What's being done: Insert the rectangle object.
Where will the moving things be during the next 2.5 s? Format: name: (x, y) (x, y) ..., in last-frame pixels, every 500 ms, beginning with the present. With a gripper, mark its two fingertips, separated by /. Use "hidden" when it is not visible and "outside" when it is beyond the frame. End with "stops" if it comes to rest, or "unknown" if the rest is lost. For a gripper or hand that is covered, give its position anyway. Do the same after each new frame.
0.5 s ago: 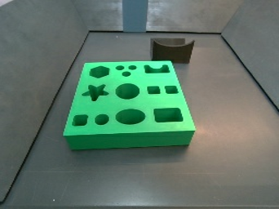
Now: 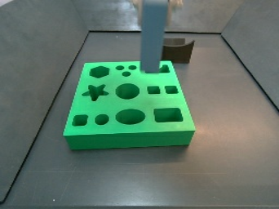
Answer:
blue rectangular block: (153, 33) (174, 84) (167, 95) (163, 94) (164, 91) (172, 94)
robot gripper: (140, 25)/(168, 26) (161, 77)/(188, 79) (158, 86)/(183, 94) (160, 84)/(175, 96) (164, 83)/(175, 100) (177, 82)/(182, 100)

